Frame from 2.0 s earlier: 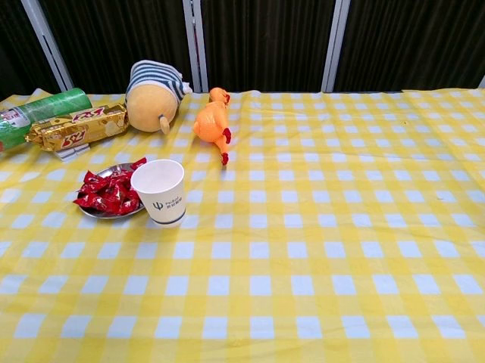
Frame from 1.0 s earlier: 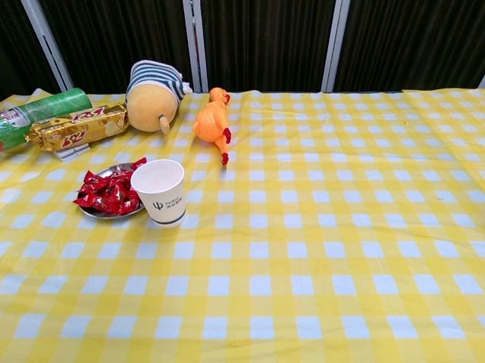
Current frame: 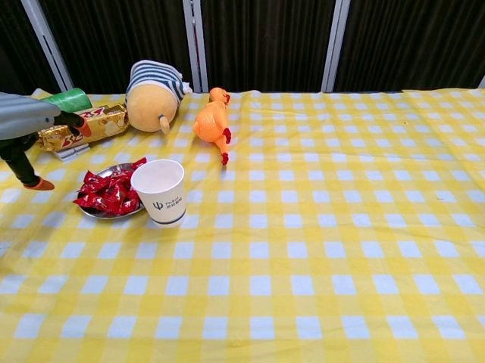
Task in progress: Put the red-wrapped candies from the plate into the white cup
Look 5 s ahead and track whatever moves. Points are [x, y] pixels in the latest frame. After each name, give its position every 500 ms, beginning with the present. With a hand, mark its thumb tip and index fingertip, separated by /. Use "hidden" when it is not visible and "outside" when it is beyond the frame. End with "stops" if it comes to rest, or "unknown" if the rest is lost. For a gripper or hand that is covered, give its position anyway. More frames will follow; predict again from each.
red-wrapped candy: [132, 169] [132, 169] [132, 169] [130, 175] [124, 177] [118, 165] [122, 145] [141, 137] [169, 160] hidden hidden
red-wrapped candy: [116, 181] [116, 181] [116, 181] [114, 183] [108, 182] [101, 168] [102, 148] [116, 140] [144, 162] hidden hidden
red-wrapped candy: [87, 200] [87, 200] [87, 200] [86, 202] [78, 202] [70, 202] stops
five-fingered robot hand: [53, 187]/[89, 135] [90, 200]/[120, 154] [106, 209]/[135, 167] [111, 212]/[136, 173] [107, 203]/[127, 174] [103, 180]/[115, 162] [110, 156]/[119, 143] [128, 150]/[136, 134] [155, 172]/[166, 157] [149, 169]/[163, 151] [97, 181]/[122, 142]

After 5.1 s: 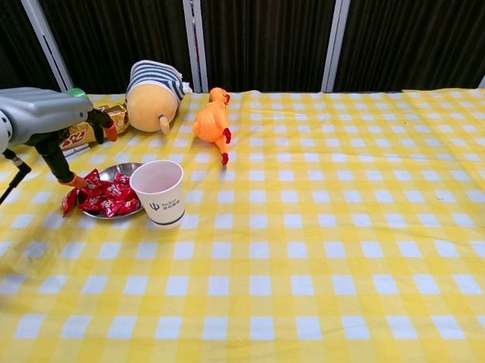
red-wrapped candy: [119, 191] [119, 191] [119, 191] [119, 194] [115, 184] [102, 165] [100, 145] [116, 140] hidden hidden hidden
red-wrapped candy: [111, 207] [111, 207] [112, 208] [115, 208] [114, 213] [113, 228] stops
red-wrapped candy: [128, 206] [128, 206] [128, 206] [128, 206] [124, 201] [116, 202] stops
red-wrapped candy: [127, 183] [127, 183] [127, 183] [129, 186] [136, 191] stops
red-wrapped candy: [89, 182] [89, 182] [89, 182] [93, 186] [101, 183] stops
five-fingered robot hand: [86, 184]/[114, 141] [95, 199]/[124, 157] [105, 208]/[135, 168] [109, 213]/[135, 177] [112, 196]/[126, 179] [104, 174]/[110, 164] [104, 155]/[109, 145] [131, 160]/[139, 149] [149, 177]/[162, 162] [118, 166]/[136, 141] [57, 182]/[81, 146]

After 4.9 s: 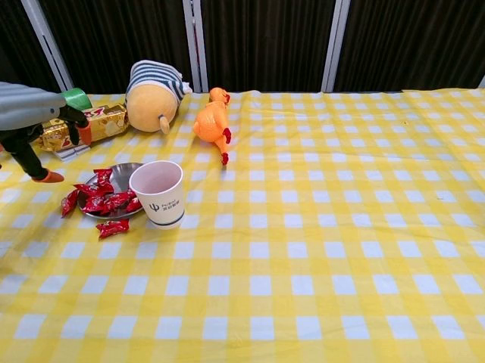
red-wrapped candy: [70, 202] [70, 202] [70, 202] [70, 202] [69, 200] [78, 187] [104, 162] [139, 164] [154, 184] [157, 188] [157, 188]
five-fingered robot hand: [64, 178]/[87, 144] [32, 194]/[56, 154] [39, 216]/[58, 186] [62, 215]/[75, 191] [66, 210]/[76, 193] [76, 196]/[85, 181] [102, 171]/[113, 154] [136, 175]/[147, 155] [134, 181]/[148, 155] [105, 189]/[131, 154] [67, 210]/[108, 179]

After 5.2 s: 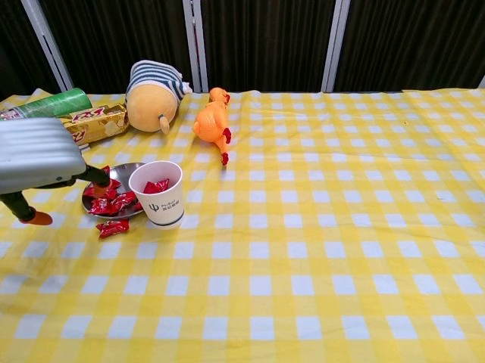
red-wrapped candy: [113, 228] [113, 228] [113, 228] [110, 225] [102, 204] [121, 166] [154, 174] [161, 186] stops
five-fingered robot hand: [52, 221]/[98, 197] [77, 240]/[115, 219] [95, 237]/[129, 220] [102, 234]/[121, 224] [98, 213]/[111, 202] [119, 175]/[131, 162] [148, 178]/[163, 161] [145, 165]/[167, 135] [105, 168]/[136, 125] [97, 193]/[128, 148] [112, 208]/[140, 165]

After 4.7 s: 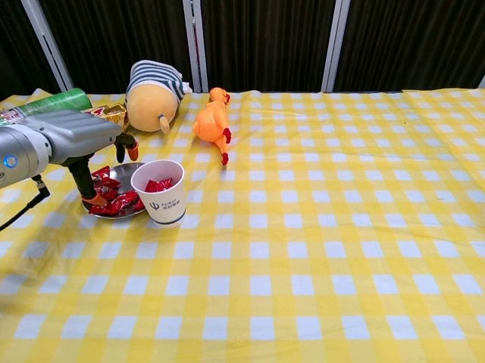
red-wrapped candy: [123, 201] [123, 201] [121, 200] [121, 196] [114, 185] [116, 161] [137, 139] [151, 172] [156, 183] stops
red-wrapped candy: [106, 178] [106, 178] [112, 178] [110, 179] [113, 181] [115, 177] stops
five-fingered robot hand: [106, 202]/[135, 160] [115, 212]/[144, 169] [111, 214]/[137, 177] [113, 206]/[135, 183] [110, 196]/[121, 181] [108, 171]/[126, 156] [133, 149]/[148, 132] [149, 175]/[167, 153] [151, 166]/[172, 137] [110, 166]/[136, 128] [108, 194]/[139, 154]

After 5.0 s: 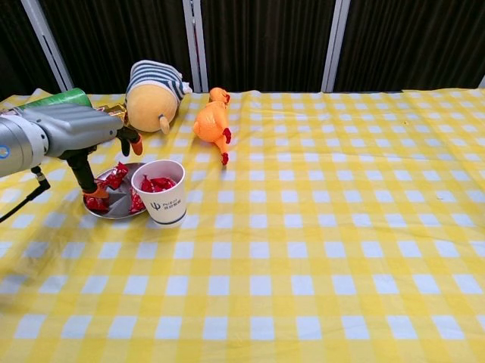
red-wrapped candy: [138, 201] [138, 201] [135, 203] [134, 203] [131, 203] [124, 200] [121, 195] [117, 186] [104, 163] [120, 137] [141, 157]
red-wrapped candy: hidden hidden [130, 191] [129, 191] [130, 193] [134, 196] [134, 196] [130, 188] [123, 167] [142, 141] [161, 163]
five-fingered robot hand: [108, 194]/[139, 154] [130, 209]/[155, 174] [130, 209]/[151, 175] [119, 207]/[146, 172] [124, 211]/[148, 178] [123, 211]/[141, 182] [122, 204]/[135, 182] [121, 196]/[130, 179] [108, 173]/[116, 159] [124, 148]/[133, 135] [142, 169]/[154, 156]

